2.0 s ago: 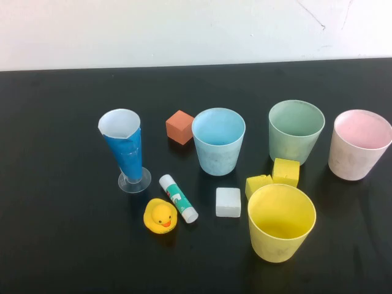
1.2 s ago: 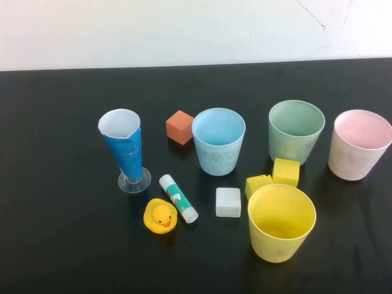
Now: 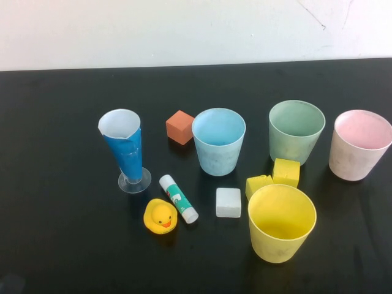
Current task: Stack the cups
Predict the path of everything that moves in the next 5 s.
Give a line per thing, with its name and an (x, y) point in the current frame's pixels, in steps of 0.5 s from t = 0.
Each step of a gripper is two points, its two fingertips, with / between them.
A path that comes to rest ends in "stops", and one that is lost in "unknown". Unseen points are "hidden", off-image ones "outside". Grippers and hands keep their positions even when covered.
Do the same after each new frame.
yellow cup: (281, 222) (281, 222) (281, 222) (281, 222) (281, 222) (275, 218) (248, 142) (227, 101) (222, 115) (221, 122) (221, 127)
robot's left gripper: (24, 285)/(24, 285) (26, 278)/(26, 278) (51, 213)/(51, 213) (143, 201)/(143, 201) (230, 164)/(252, 185) (252, 195)/(272, 214) (252, 147)/(253, 148) (197, 87)/(198, 87) (210, 101)/(213, 102) (198, 80)/(205, 84) (149, 84)/(149, 84)

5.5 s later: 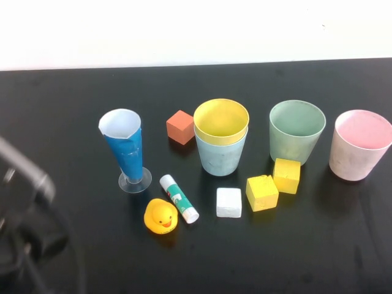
pink cup: (359, 144) (359, 144) (360, 143) (349, 64) (331, 74) (311, 107) (295, 106) (261, 96) (232, 107) (220, 117) (220, 117)
green cup: (295, 133) (295, 133) (295, 133) (295, 133) (296, 132) (298, 131) (290, 118) (256, 108) (230, 117) (220, 126) (220, 126)
robot's left gripper: (65, 241)/(66, 242) (49, 270)/(49, 270) (41, 262)/(41, 262) (43, 247)/(43, 247) (43, 242)/(44, 242) (42, 242)/(43, 243) (41, 243)/(41, 244) (37, 249)/(37, 249) (35, 251)/(35, 251) outside outside
robot's right gripper: outside (391, 113)/outside (362, 140)/(366, 137) (365, 36)/(366, 35) (314, 91)/(316, 90) (299, 124)/(307, 117) (315, 48)/(317, 46) (239, 75)/(240, 72) (240, 94)/(246, 85) (249, 81)/(255, 72) (320, 89)/(324, 83)

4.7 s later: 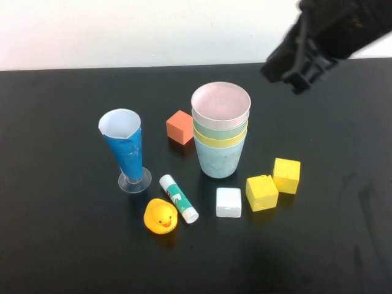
robot's right gripper: (266, 71)/(270, 65) (381, 106)/(385, 100) outside outside outside outside outside stops

